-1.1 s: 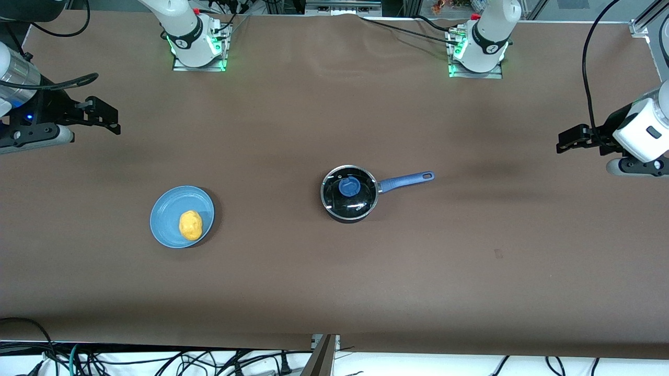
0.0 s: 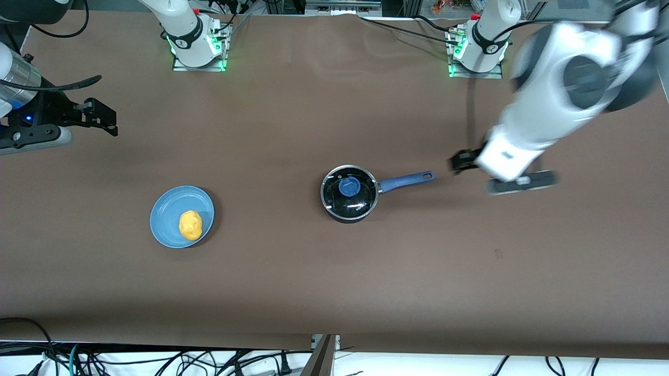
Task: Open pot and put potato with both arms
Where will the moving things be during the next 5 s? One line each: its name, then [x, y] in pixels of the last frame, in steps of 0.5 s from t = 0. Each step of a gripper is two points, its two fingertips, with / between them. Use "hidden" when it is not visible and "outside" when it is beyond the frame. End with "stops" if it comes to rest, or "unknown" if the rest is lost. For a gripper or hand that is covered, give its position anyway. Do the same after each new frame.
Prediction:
yellow potato: [190, 225] [190, 225] [190, 225] [190, 225] [190, 225] [190, 225] [191, 225] [190, 227] [183, 220] [169, 202] [171, 201]
robot's left gripper: [455, 172]/[491, 166] [366, 194]/[397, 184] [339, 196]/[368, 188] [334, 192]/[363, 184] [331, 186]/[358, 179] [337, 184]/[355, 180] [337, 184]/[353, 180] [337, 184]/[354, 180] [336, 185]/[357, 180] [337, 190]/[359, 184] [341, 194]/[361, 188]
robot's right gripper: [71, 140]/[114, 133] [71, 142]/[114, 135] [72, 150]/[115, 143] [93, 164]/[132, 157] [108, 175]/[145, 168] [152, 214]/[183, 208] [176, 229]/[204, 222] [182, 228]/[202, 224] [172, 223]/[194, 218] [157, 203]/[181, 197] [159, 203]/[183, 197]

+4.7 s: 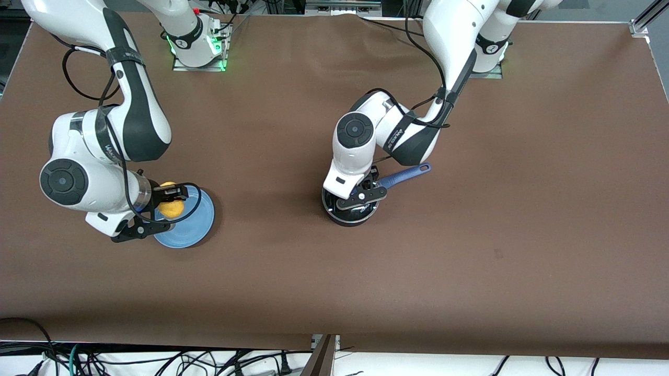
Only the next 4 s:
yellow potato: [170, 202] [171, 201] [174, 201] [235, 200] [296, 200] [353, 200] [351, 205] stops
glass lid with blue knob: [350, 195] [353, 197] [374, 208] [428, 209] [482, 211] [532, 212] stops
robot's left gripper: [339, 192]/[361, 186] [341, 194]/[361, 189] [363, 204]/[384, 198] [447, 219]/[471, 218] [526, 220]/[548, 226] [529, 205]/[549, 210] [534, 209]/[563, 216] [561, 187]/[596, 190] [556, 149]/[595, 149]
robot's right gripper: [159, 203]/[182, 197] [159, 203]/[183, 197] [161, 202]/[185, 197] [220, 186]/[243, 185] [315, 180]/[335, 183] [333, 186]/[361, 192] [275, 200]/[306, 205] [166, 174]/[200, 174] [120, 124]/[159, 122]

